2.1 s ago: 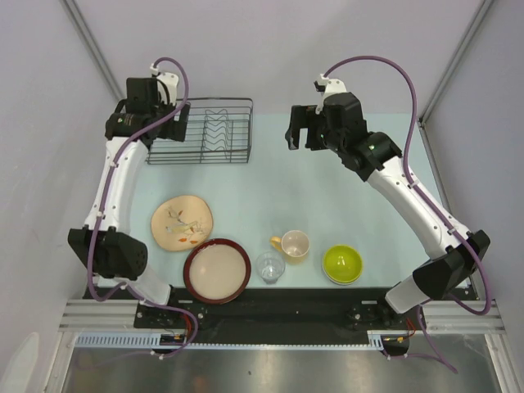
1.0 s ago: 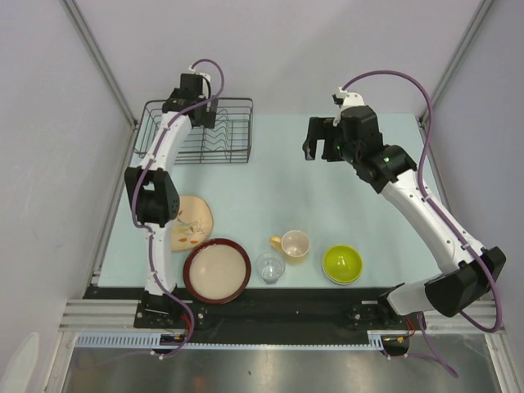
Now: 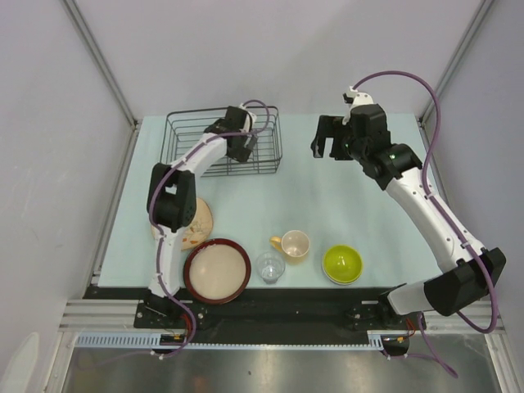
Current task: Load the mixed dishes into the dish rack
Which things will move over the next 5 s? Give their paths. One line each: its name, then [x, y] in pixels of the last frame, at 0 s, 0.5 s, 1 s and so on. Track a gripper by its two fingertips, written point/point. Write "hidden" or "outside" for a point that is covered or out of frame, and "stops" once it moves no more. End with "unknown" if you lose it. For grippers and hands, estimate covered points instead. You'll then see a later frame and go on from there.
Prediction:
black wire dish rack: [222, 142] [236, 149] [236, 149] [237, 149] [249, 153] [270, 160] [286, 166] [280, 168] stops
robot's left gripper: [221, 149]/[242, 159] [235, 137]/[258, 150] [170, 116]/[199, 123] [162, 147]/[189, 152] [167, 164]/[192, 169] [190, 168]/[213, 176] [207, 178]/[229, 187] [195, 157]/[220, 166] [196, 150]/[222, 162] [195, 159]/[220, 171] [194, 159]/[219, 172]
robot's right gripper: [313, 145]/[343, 145] [308, 156]/[335, 157] [291, 164]/[317, 164] [291, 162]/[315, 163] [308, 166]/[330, 171] [333, 175]/[355, 181] [348, 179]/[371, 188] [346, 166]/[372, 174] [341, 233]/[366, 236] [346, 265]/[367, 268] [350, 265]/[366, 269]

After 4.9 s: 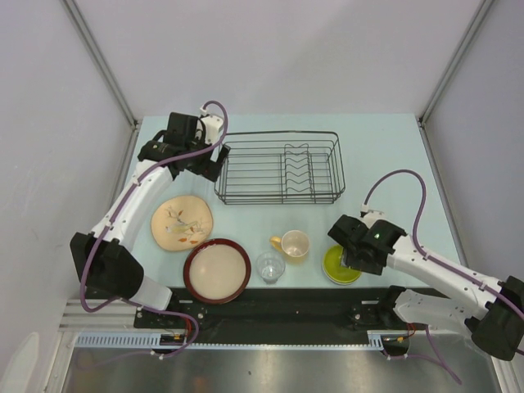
lime green bowl: [342, 264] [342, 264] [338, 262] [339, 262] [340, 261] [340, 261] [340, 262] [340, 262] [338, 260] [334, 246] [332, 205]
robot's left gripper: [194, 159]/[219, 172] [193, 159]/[219, 172] [193, 161]/[219, 174] [193, 163]/[218, 176] [202, 152]/[227, 167] [208, 151]/[233, 167] stops
robot's right gripper: [350, 264]/[369, 269] [352, 266]/[363, 269] [357, 265]/[358, 266] [357, 263]/[357, 263] [351, 245]/[351, 245] [350, 252]/[368, 256] [354, 257]/[370, 261] [353, 262]/[364, 264] [358, 263]/[358, 263] [354, 254]/[354, 254] [358, 210]/[358, 210]

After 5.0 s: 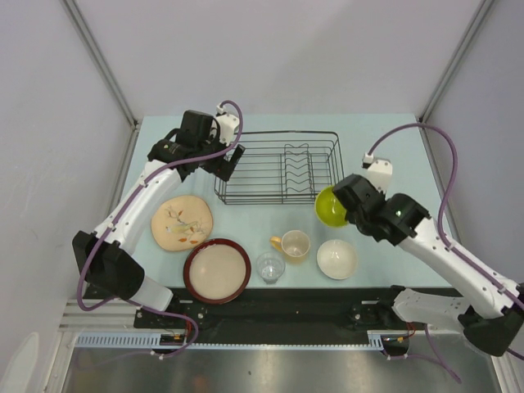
lime green bowl: [332, 206] [321, 143] [316, 134] [322, 142] [325, 150] [323, 161] stops
robot's left gripper: [208, 154]/[233, 170] [205, 154]/[230, 170] [197, 154]/[223, 169] [193, 154]/[220, 168] [192, 155]/[218, 169] [187, 155]/[214, 169] [188, 156]/[215, 169] stops
robot's right gripper: [358, 209]/[358, 209] [345, 137]/[345, 137] [339, 123]/[339, 123] [335, 137]/[335, 137] [339, 142]/[339, 142] [321, 154]/[325, 151] [311, 152]/[324, 144] [349, 202]/[366, 201] [348, 260]/[364, 261] [347, 272]/[361, 274] [348, 268]/[350, 269]

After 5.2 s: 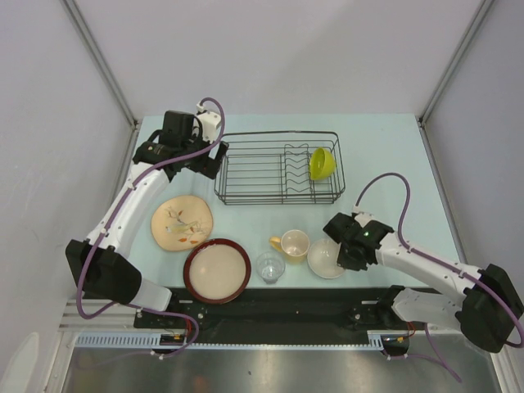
lime green bowl: [322, 164] [322, 164] [322, 164] [322, 164] [322, 162] [323, 156] stops
white bowl: [327, 259] [327, 223] [327, 188] [327, 168] [328, 173] [326, 177] stops
robot's left gripper: [192, 155]/[218, 168] [192, 155]/[219, 168] [192, 158]/[218, 171] [192, 159]/[217, 172] [190, 159]/[216, 172] [186, 159]/[213, 172] [186, 160]/[213, 173] [186, 159]/[213, 172] [184, 168]/[209, 179] [191, 159]/[215, 170] [194, 158]/[219, 169]
robot's right gripper: [347, 266]/[347, 266] [352, 224]/[352, 224] [361, 154]/[361, 154] [349, 157]/[349, 157] [350, 163]/[350, 163] [343, 165]/[343, 165] [325, 180]/[332, 172] [324, 161]/[340, 153] [309, 211]/[323, 205] [295, 224]/[309, 218] [294, 238]/[306, 232]

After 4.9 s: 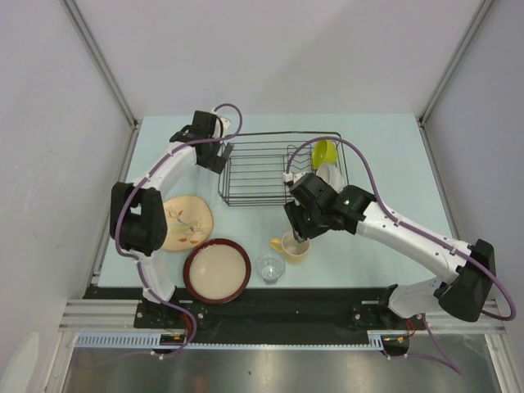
yellow mug: [294, 246] [294, 246] [294, 246] [294, 246] [296, 245] [307, 244] [302, 203] [266, 154] [258, 141] [255, 144] [253, 146]
robot's left gripper: [193, 158]/[218, 169] [193, 153]/[218, 165] [178, 151]/[206, 162] [179, 156]/[206, 167] [180, 156]/[207, 167] [180, 156]/[207, 166] [186, 125]/[215, 135] [229, 148]/[235, 149] [232, 144]/[225, 147] [238, 142]/[236, 144] [241, 147]/[244, 152]
robot's right gripper: [296, 237]/[308, 231] [282, 246]/[293, 240] [281, 255]/[290, 248] [285, 249]/[294, 243] [286, 248]/[294, 243] [299, 250]/[299, 250] [298, 207]/[299, 207] [266, 137]/[266, 137] [266, 138]/[266, 138] [264, 141]/[264, 141] [262, 142]/[262, 142]

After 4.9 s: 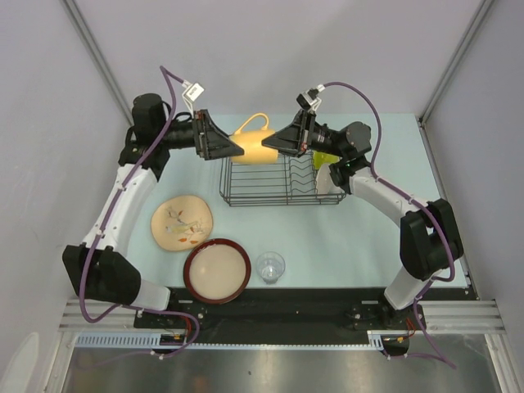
yellow mug: [254, 145] [249, 148] [248, 149] [250, 149] [244, 147] [242, 147] [248, 158] [245, 166] [244, 172] stops
robot's left gripper: [241, 145]/[244, 150] [247, 151]/[249, 156] [248, 150]/[250, 153] [251, 150]/[254, 150] [241, 150]/[247, 148] [235, 151]/[251, 152] [242, 155]/[259, 165] [238, 165]/[253, 176] [238, 169]/[253, 181] [235, 160]/[254, 175] [234, 148]/[254, 164]
robot's right gripper: [262, 142]/[262, 142] [255, 146]/[255, 146] [253, 146]/[253, 146] [259, 142]/[258, 145] [275, 141]/[273, 148] [311, 134]/[314, 138] [326, 149]/[330, 153] [332, 152]/[337, 156] [334, 155]/[339, 158] [333, 159]/[338, 163] [330, 168]/[336, 171]

